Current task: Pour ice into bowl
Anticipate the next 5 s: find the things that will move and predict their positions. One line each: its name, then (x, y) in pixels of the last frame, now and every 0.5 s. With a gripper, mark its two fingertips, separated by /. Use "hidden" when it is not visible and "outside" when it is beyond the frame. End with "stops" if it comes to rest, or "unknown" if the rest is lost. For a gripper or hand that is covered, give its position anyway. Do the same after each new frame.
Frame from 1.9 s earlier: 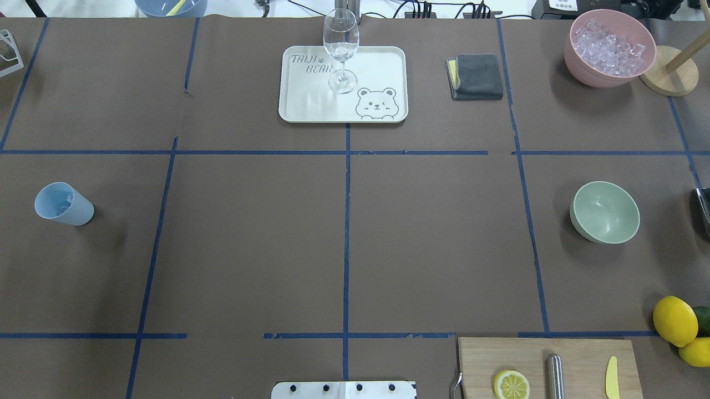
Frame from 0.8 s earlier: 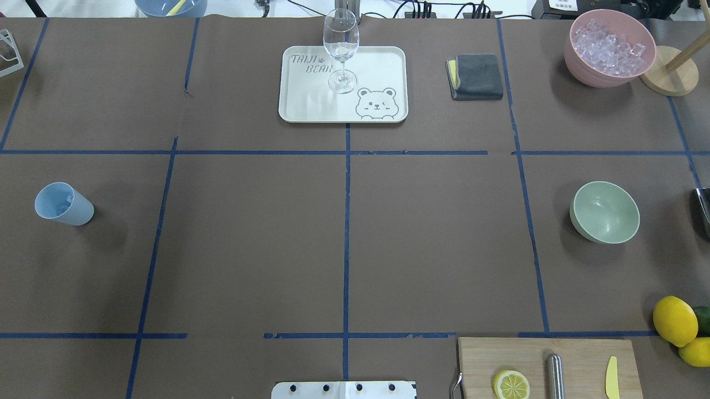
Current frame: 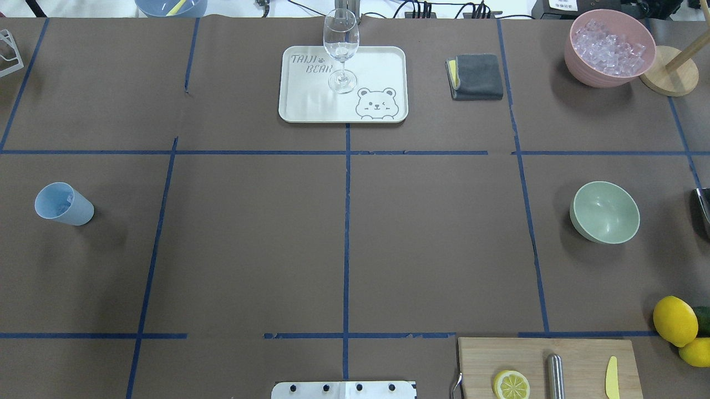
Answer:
green bowl: (605, 213) (605, 213) (605, 213) (605, 213) (598, 210) (552, 192) (461, 177) (342, 179) (289, 194) (293, 212) (297, 214)
robot's right gripper: outside (708, 181)/outside (631, 196)/(667, 189) (619, 204)/(651, 199) (617, 208)/(628, 206) (597, 195)/(598, 195) (486, 177)/(488, 177) (361, 181)/(362, 182) (318, 203)/(319, 203) (325, 217)/(326, 217) (320, 197)/(338, 199)

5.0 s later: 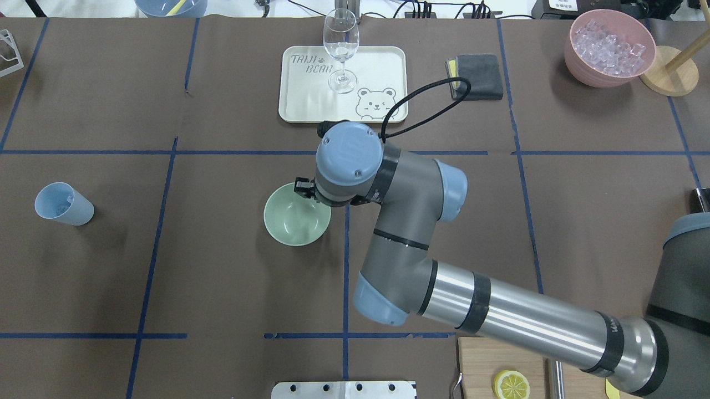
robot's left gripper: outside outside outside outside outside outside outside/(14, 162) outside/(26, 185) (7, 197)/(51, 199) (21, 206)/(65, 209) (29, 211)/(73, 214)
robot's right gripper: (320, 200)/(337, 203) (384, 129)/(426, 133) (555, 106)/(592, 97) (668, 122)/(703, 107) (685, 134)/outside (689, 138)/outside (693, 139)/outside (696, 140)/outside stops

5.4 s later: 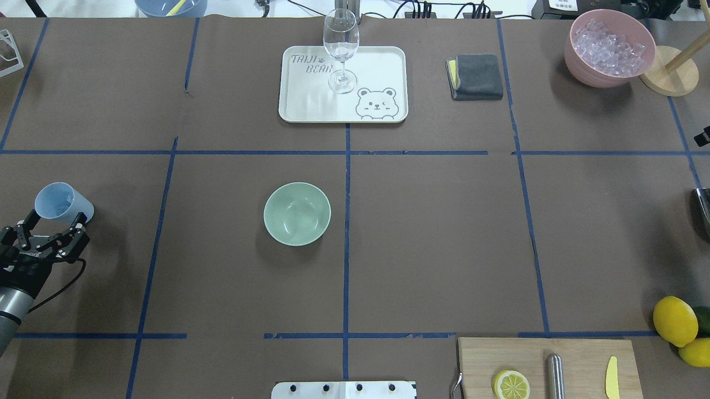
light blue cup: (63, 204) (63, 204) (63, 204) (62, 203) (61, 203) (60, 200) (62, 198) (62, 189) (79, 173) (121, 155) (161, 143)
pile of ice cubes: (72, 207) (72, 207) (72, 207) (71, 207) (70, 206) (69, 205) (70, 203) (70, 195) (85, 178) (125, 160) (163, 148)
ice cube: hidden hidden hidden hidden hidden hidden hidden hidden hidden (142, 152) (163, 147)
ice cube: hidden hidden hidden hidden hidden hidden hidden hidden hidden (142, 154) (163, 149)
robot's left gripper: (40, 212)/(83, 215) (40, 213)/(83, 216) (43, 211)/(86, 214) (40, 205)/(82, 207) (48, 201)/(89, 203) (48, 197)/(89, 198) (59, 196)/(98, 198) (63, 189)/(92, 191) (80, 167)/(111, 174) (129, 148)/(159, 158) (165, 139)/(196, 151)

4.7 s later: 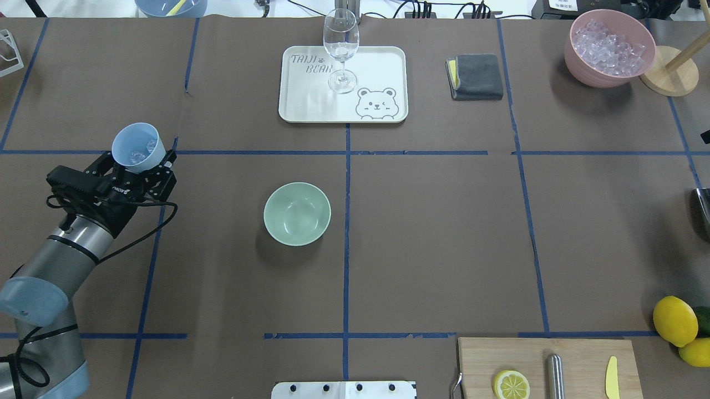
light blue cup: (139, 149) (175, 139) (203, 135) (211, 141) (219, 150) (227, 162) (232, 167) stops
pile of ice cubes: (142, 153) (177, 144) (203, 140) (211, 145) (219, 153) (227, 165) hidden hidden hidden hidden hidden
ice cube: (142, 152) (177, 143) (203, 139) (214, 144) (223, 152) (230, 164) hidden hidden hidden hidden hidden
ice cube: (142, 154) (177, 145) (202, 141) (210, 147) (218, 154) (226, 166) hidden hidden hidden hidden hidden
robot's left gripper: (144, 144)/(174, 154) (180, 135)/(211, 148) (187, 119)/(219, 137) (185, 117)/(216, 137) (205, 136)/(232, 156) (206, 140)/(230, 161) (225, 147)/(244, 167) (226, 145)/(242, 165) (226, 146)/(239, 166) (225, 144)/(235, 164) (224, 143)/(231, 162)
robot's right gripper: (705, 139)/outside (708, 140)/outside (709, 141)/outside outside outside outside outside stops

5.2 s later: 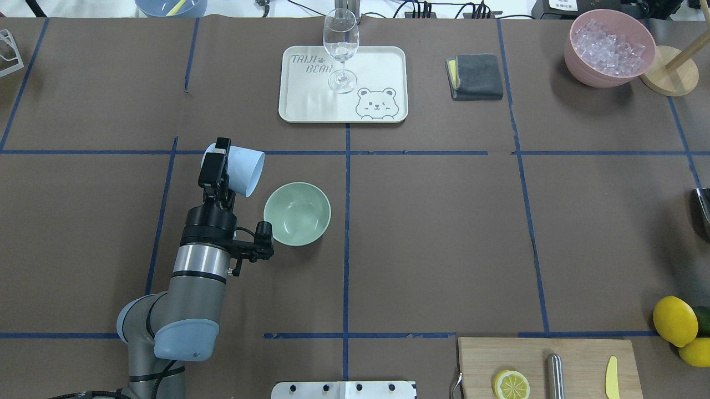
light blue cup: (235, 170) (234, 168) (234, 168) (234, 168) (232, 166) (227, 161) (217, 154) (217, 151) (215, 151) (212, 151) (205, 151)
pile of ice cubes: hidden (281, 199) (300, 219) stops
ice cube: hidden (330, 221) (365, 239) stops
ice cube: hidden (317, 223) (325, 202) (328, 174) (324, 156) stops
robot's left gripper: (225, 142)/(229, 161) (227, 141)/(228, 159) (228, 141)/(228, 160) (228, 141)/(228, 159) (225, 139)/(228, 158) (214, 133)/(224, 152) (196, 125)/(217, 145) (195, 124)/(228, 144) (214, 128)/(253, 147) (222, 136)/(259, 153) (206, 141)/(240, 154)

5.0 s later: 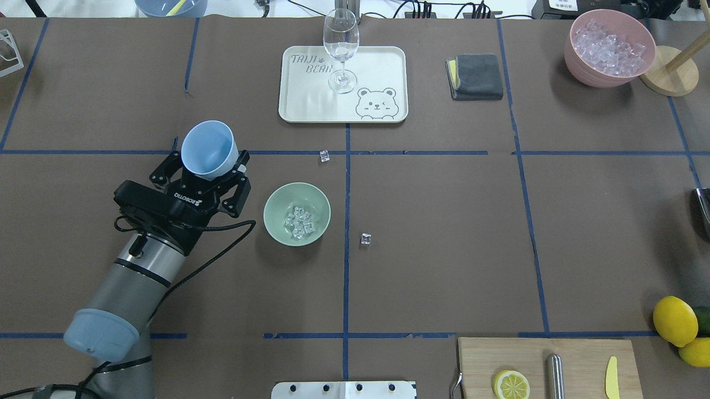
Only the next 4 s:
light blue cup: (210, 152) (133, 136) (66, 131) (20, 146) (0, 145) (1, 151) (26, 163) (38, 173) (50, 182)
robot's left gripper: (209, 141)/(242, 154) (139, 125)/(171, 137) (69, 129)/(100, 135) (26, 146)/(56, 148) outside/(29, 143) (6, 150)/(37, 150) (32, 162)/(62, 163) (53, 175)/(81, 176) (57, 181)/(85, 183)

